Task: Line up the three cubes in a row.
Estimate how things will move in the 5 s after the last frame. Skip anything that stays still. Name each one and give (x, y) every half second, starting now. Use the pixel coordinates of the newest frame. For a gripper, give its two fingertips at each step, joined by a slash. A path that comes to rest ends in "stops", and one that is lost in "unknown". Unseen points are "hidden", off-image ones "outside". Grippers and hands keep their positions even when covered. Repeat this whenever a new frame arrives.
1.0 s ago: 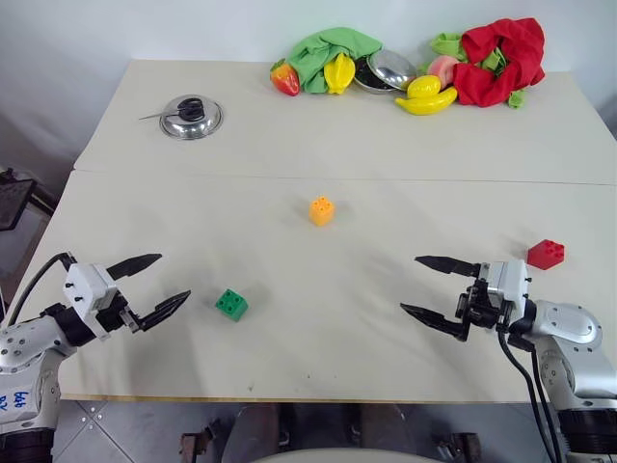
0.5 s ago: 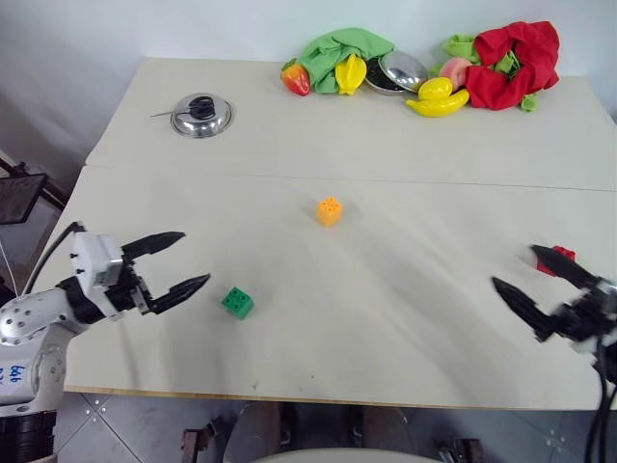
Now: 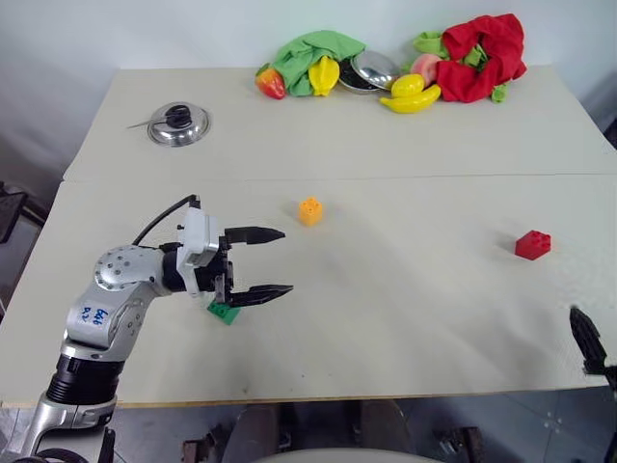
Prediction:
red cube: (533, 245) (547, 255) (550, 255) (424, 251) (423, 262) (422, 273) (422, 273) (425, 274) (425, 274) (426, 274) (435, 278)
green cube: (224, 309) (232, 305) (232, 305) (228, 306) (228, 306) (228, 306) (228, 306) (230, 306) (230, 306) (231, 307) (286, 244)
orange cube: (310, 211) (322, 210) (322, 210) (317, 210) (317, 210) (317, 210) (317, 210) (320, 211) (320, 211) (321, 211) (330, 212)
left gripper: (285, 234)/(294, 287) (304, 239)/(314, 289) (299, 234)/(312, 285) (266, 232)/(280, 279) (256, 235)/(272, 280) (247, 237)/(264, 282) (149, 257)/(179, 292) (90, 335)/(121, 364) (196, 289)/(223, 327) (236, 292)/(254, 311) (301, 233)/(304, 259)
right gripper: (613, 292)/(572, 307) (551, 234)/(543, 238) (540, 246)/(531, 253) (415, 241)/(408, 264) (409, 249)/(408, 276) (403, 257)/(409, 288) (396, 233)/(403, 288) (453, 270)/(449, 328) (484, 260)/(472, 312) (463, 270)/(455, 324) (484, 266)/(467, 318)

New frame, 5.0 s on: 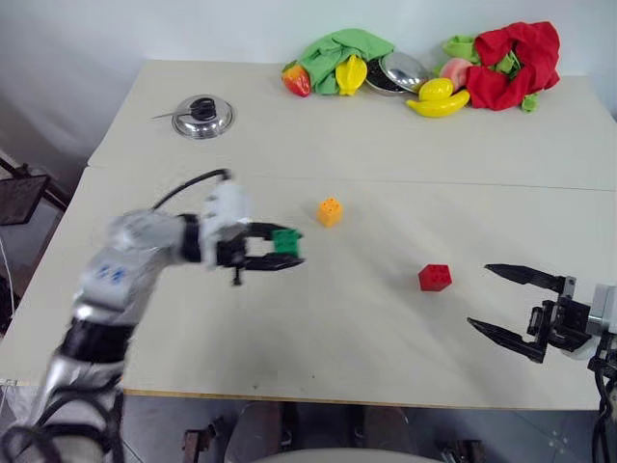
green cube: (286, 244) (362, 263) (369, 266) stops
orange cube: (330, 212) (327, 210) (327, 210) (323, 210) (327, 210) (328, 210) (327, 211) (316, 212) (288, 249) (285, 262) (284, 262)
left gripper: (301, 233)/(304, 259) (368, 254)/(375, 277) (354, 251)/(363, 278) (297, 238)/(310, 277) (210, 255)/(236, 288) (274, 198)/(292, 235) (320, 195)/(340, 220) (307, 203)/(316, 217) (281, 235)/(283, 257) (281, 248)/(281, 269) (270, 236)/(270, 278)
right gripper: (484, 266)/(467, 318) (502, 271)/(471, 319) (511, 265)/(477, 311) (521, 252)/(482, 295) (513, 240)/(474, 283) (511, 247)/(478, 288) (516, 255)/(479, 296) (519, 258)/(480, 297) (516, 265)/(481, 308) (502, 275)/(481, 323) (490, 276)/(472, 326)

